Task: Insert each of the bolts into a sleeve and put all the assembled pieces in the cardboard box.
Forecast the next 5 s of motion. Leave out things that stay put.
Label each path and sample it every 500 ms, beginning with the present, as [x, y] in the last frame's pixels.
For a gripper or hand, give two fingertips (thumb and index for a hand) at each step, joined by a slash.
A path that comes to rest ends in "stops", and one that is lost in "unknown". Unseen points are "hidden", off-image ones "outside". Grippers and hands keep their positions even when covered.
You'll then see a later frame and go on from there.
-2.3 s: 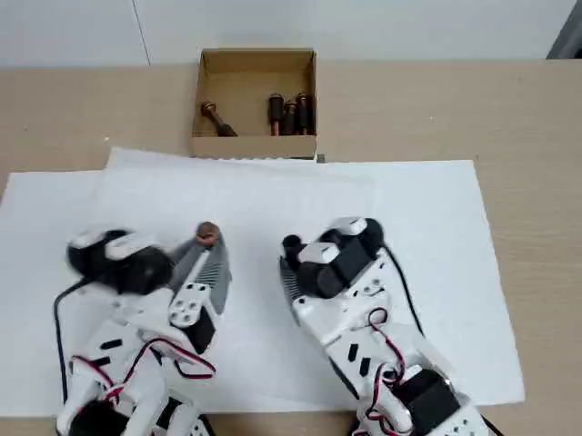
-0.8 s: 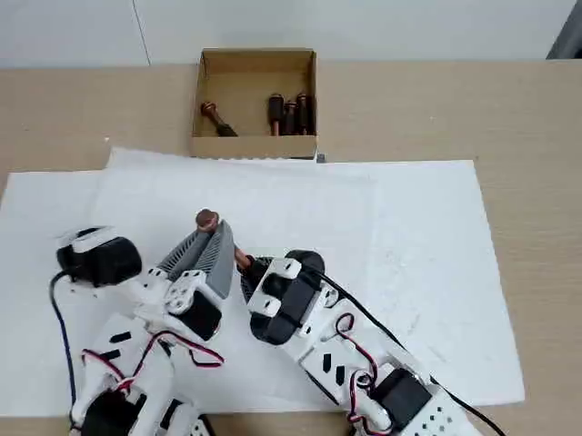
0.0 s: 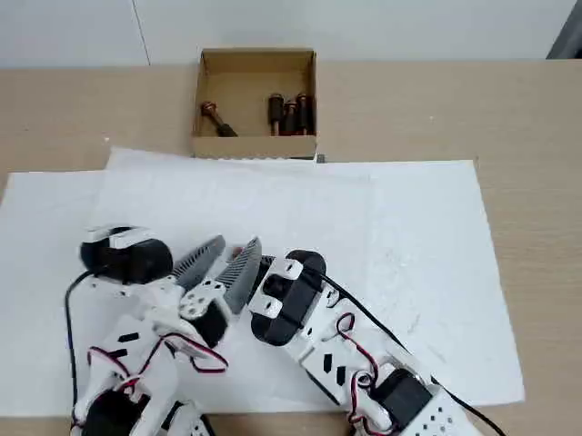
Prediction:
copper-colored bolt: [250, 265] [256, 272] [297, 247] [325, 230] hidden hidden hidden hidden hidden [264, 104] [264, 104]
black sleeve: [257, 272] [257, 272] [297, 248] [324, 231] hidden hidden hidden hidden hidden [264, 96] [264, 96]
left gripper: [221, 237]/[256, 239] [203, 229]/[239, 233] [166, 230]/[174, 230] [178, 250]/[186, 251] [183, 263]/[192, 264] stops
right gripper: [244, 277]/[262, 258] [244, 277]/[261, 258] [286, 255]/[307, 244] [306, 206]/[327, 199] [290, 133]/[310, 125] [270, 87]/[289, 81] [260, 98]/[277, 91] [259, 100]/[278, 92] [259, 96]/[282, 87] [262, 90]/[288, 81] [325, 113]/[347, 107]

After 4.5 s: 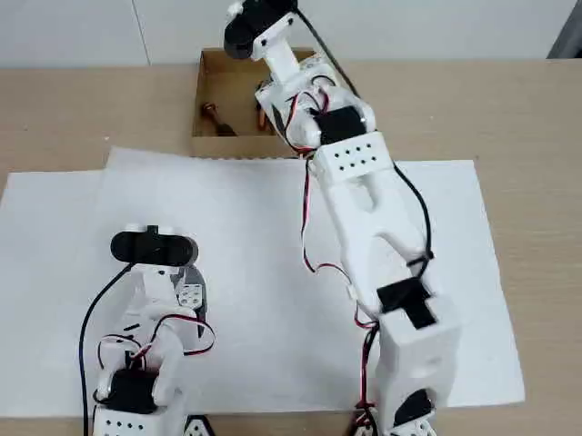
right gripper: [262, 90]/[288, 81] [325, 113]/[347, 107] [388, 137]/[405, 133] [394, 179]/[408, 175] [386, 225]/[398, 222] [378, 271]/[387, 268] [386, 268]/[395, 266] [394, 266]/[402, 264] stops
human hand: outside outside outside outside outside outside outside outside outside [384, 199]/[384, 174] [367, 198]/[372, 182]

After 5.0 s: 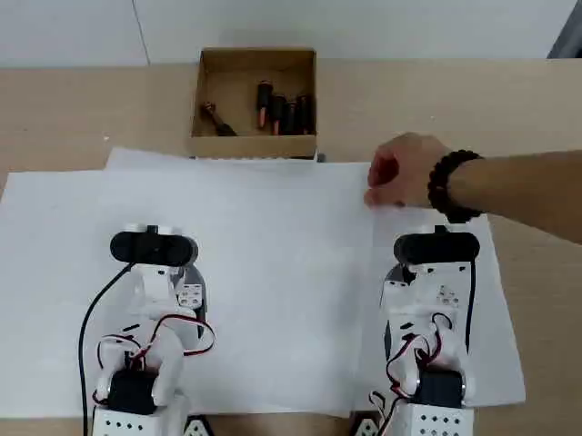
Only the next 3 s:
thin white paper sheet: [228, 282] [258, 279] stops
human hand: [367, 198]/[372, 182] [386, 164]/[396, 126] outside outside outside outside outside

